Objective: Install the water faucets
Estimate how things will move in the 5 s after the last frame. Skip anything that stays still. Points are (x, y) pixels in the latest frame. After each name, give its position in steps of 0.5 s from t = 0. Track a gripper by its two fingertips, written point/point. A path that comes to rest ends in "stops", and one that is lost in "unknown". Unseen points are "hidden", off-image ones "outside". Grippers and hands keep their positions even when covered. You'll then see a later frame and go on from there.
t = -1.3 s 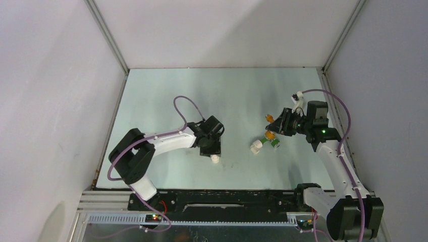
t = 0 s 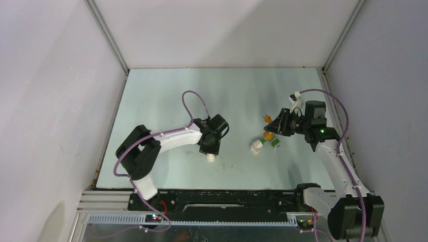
white elbow pipe fitting: (211, 156) (213, 149) (215, 142) (217, 136) (216, 138) (217, 141) (218, 141) (217, 139) (216, 138) stops
orange faucet: (270, 128) (260, 134) (250, 139) (240, 145) (239, 148) (240, 152) (241, 152) (241, 151) (241, 148) stops
robot's left gripper: (209, 153)/(215, 154) (213, 142)/(219, 142) (222, 128)/(223, 129) (221, 131)/(219, 133) (221, 134)/(219, 135) (221, 138)/(220, 139) (223, 139)/(222, 142) (223, 137)/(222, 140) (221, 134)/(221, 139) stops
robot's right gripper: (266, 128)/(269, 128) (260, 131)/(262, 131) (239, 150)/(239, 147) (236, 149)/(236, 145) (235, 152)/(235, 148) (235, 156)/(235, 152) (236, 157)/(236, 154) (236, 155)/(236, 153) (234, 151)/(234, 150) stops

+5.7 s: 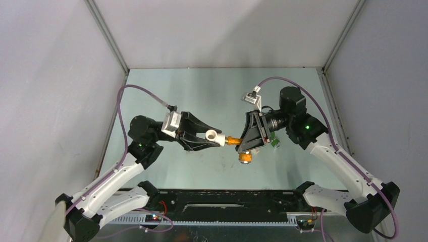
white elbow pipe fitting: (215, 138) (216, 140) (217, 143) (217, 146) (219, 147) (220, 145) (219, 143) (218, 143) hidden hidden (245, 127)
orange faucet: (243, 147) (244, 147) (245, 146) (245, 146) (246, 144) (245, 141) (243, 140) (242, 140) (244, 140) (264, 135) (279, 132)
robot's left gripper: (223, 134)/(222, 143) (225, 134)/(223, 144) (225, 138)/(223, 148) (224, 143)/(224, 151) (225, 145)/(225, 150) (225, 139)/(225, 144) (224, 132)/(224, 138) (223, 131)/(223, 149) (216, 125)/(222, 146) (230, 99)/(244, 107) (241, 122)/(254, 131)
robot's right gripper: (236, 150)/(235, 149) (237, 149)/(236, 148) (238, 150)/(236, 148) (237, 149)/(235, 148) (236, 144)/(234, 143) (234, 136)/(233, 136) (231, 132)/(232, 132) (231, 136)/(231, 136) (235, 136)/(236, 136) (264, 126)/(267, 127) (274, 125)/(276, 126)

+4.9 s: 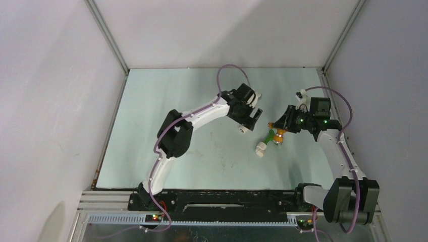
white elbow pipe fitting: (245, 128) (245, 128) (236, 132) (212, 141) (205, 142) hidden (205, 140) (205, 140) (206, 138) stops
orange faucet: (279, 132) (279, 132) (276, 133) (262, 140) (258, 141) (257, 141) (256, 143) (245, 145) (232, 142) (224, 138) (227, 138)
robot's left gripper: (238, 120)/(252, 128) (240, 122)/(251, 128) (237, 130)/(243, 133) (205, 137)/(212, 134) (195, 144)/(211, 136) (210, 141)/(227, 135) (192, 132)/(210, 129) (195, 143)/(207, 140) (201, 141)/(206, 137) (205, 140)/(207, 137) (205, 140)/(208, 139)
robot's right gripper: (274, 125)/(276, 126) (274, 125)/(277, 126) (270, 127)/(273, 128) (253, 135)/(255, 135) (251, 135)/(253, 135) (251, 135)/(253, 135) (249, 137)/(252, 137) (240, 140)/(242, 140) (219, 135)/(221, 135) stops

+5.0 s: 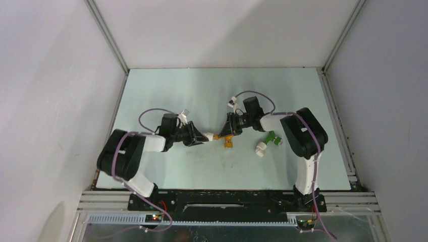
white elbow pipe fitting: (208, 137) (203, 124) (203, 126) (203, 127) (202, 128) (202, 128) (203, 130) (204, 132) (205, 133) stops
orange faucet: (226, 139) (237, 130) (232, 131) (227, 132) (226, 132) (225, 133) (226, 134) stops
robot's left gripper: (205, 141)/(208, 139) (201, 127)/(203, 127) (203, 130)/(203, 128) (202, 132)/(203, 131) (202, 133)/(202, 132) (202, 133)/(202, 132) (202, 135)/(203, 134) (203, 138)/(204, 137) (204, 140)/(205, 138) (204, 141)/(206, 139) (205, 143)/(207, 142)
robot's right gripper: (219, 135)/(221, 135) (229, 125)/(231, 124) (227, 128)/(228, 126) (219, 128)/(221, 126) (217, 127)/(219, 125) (216, 129)/(218, 126) (216, 131)/(218, 128) (217, 132)/(219, 130) stops

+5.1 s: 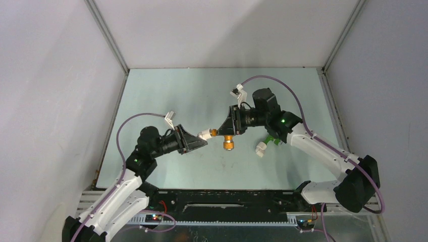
white elbow pipe fitting: (205, 136) (206, 139) (207, 141) (207, 143) stops
orange faucet: (226, 137) (229, 140) (230, 143) (231, 145) (230, 145) (229, 146) stops
robot's left gripper: (205, 143)/(207, 142) (206, 146)/(208, 145) (207, 149)/(209, 148) (207, 151)/(209, 151) (206, 151)/(209, 150) (206, 150)/(209, 150) (207, 150)/(209, 149) (206, 150)/(209, 149) (206, 150)/(208, 150) stops
robot's right gripper: (217, 133)/(219, 132) (220, 138)/(221, 136) (221, 141)/(222, 138) (221, 143)/(222, 141) (220, 143)/(222, 141) (220, 142)/(222, 141) (221, 142)/(222, 141) (220, 141)/(221, 140) (219, 141)/(221, 141) stops

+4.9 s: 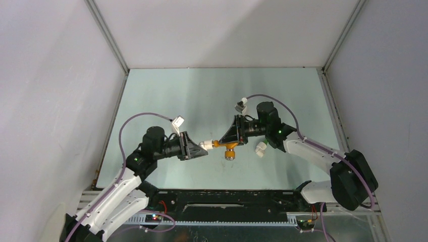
white elbow pipe fitting: (206, 145) (205, 147) (204, 146) (206, 144) (210, 143) (213, 143) (213, 142) (212, 140) (212, 139) (212, 136) (213, 131)
orange faucet: (227, 148) (226, 150) (226, 149) (229, 147) (234, 147) (238, 148) (236, 147) (235, 146) (235, 146) (235, 142) (235, 139)
robot's left gripper: (205, 153)/(207, 152) (203, 154)/(206, 154) (202, 152)/(205, 153) (205, 148)/(207, 150) (210, 145)/(212, 148) (214, 146)/(216, 149) (213, 145)/(216, 149) (213, 140)/(215, 145) (211, 139)/(214, 144) (211, 135)/(214, 140) (212, 131)/(216, 136)
robot's right gripper: (219, 143)/(220, 144) (218, 144)/(219, 145) (217, 143)/(218, 144) (219, 142)/(220, 142) (223, 142)/(225, 140) (228, 144)/(229, 141) (227, 143)/(229, 141) (226, 140)/(227, 140) (226, 139)/(228, 139) (227, 133)/(228, 133) (226, 131)/(228, 130)

